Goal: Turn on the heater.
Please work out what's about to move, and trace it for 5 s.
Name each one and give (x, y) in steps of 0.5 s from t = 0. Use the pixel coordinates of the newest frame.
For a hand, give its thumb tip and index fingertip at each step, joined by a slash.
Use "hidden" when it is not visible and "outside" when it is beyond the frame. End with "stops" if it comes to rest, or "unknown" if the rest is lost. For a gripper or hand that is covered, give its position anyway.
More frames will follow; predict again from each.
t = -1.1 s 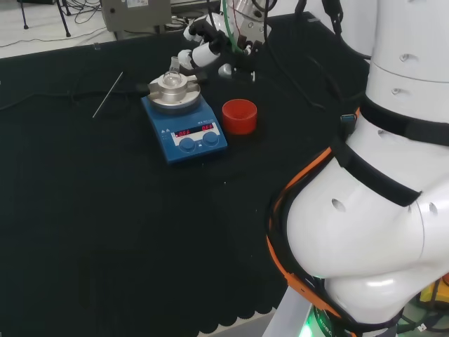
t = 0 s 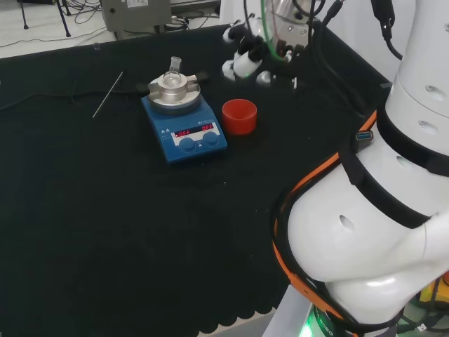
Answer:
five-fingered robot hand: (228, 72)/(227, 38) (214, 106)/(200, 74) (204, 115)/(193, 87) (203, 128)/(190, 102) (202, 141)/(188, 118) (202, 153)/(186, 131) (204, 158)/(189, 136) (204, 160)/(189, 139) (203, 160)/(189, 140) (206, 161)/(192, 139) (208, 159)/(194, 137)

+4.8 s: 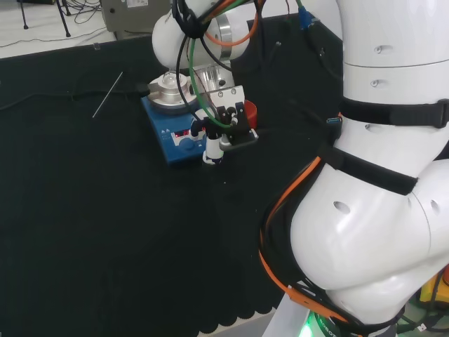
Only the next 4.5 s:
five-fingered robot hand: (208, 161)/(194, 138) (208, 158)/(194, 135) (208, 154)/(194, 131) (207, 153)/(193, 130) (204, 155)/(190, 131) (203, 156)/(189, 133) (207, 161)/(193, 139) (204, 164)/(190, 143) stops

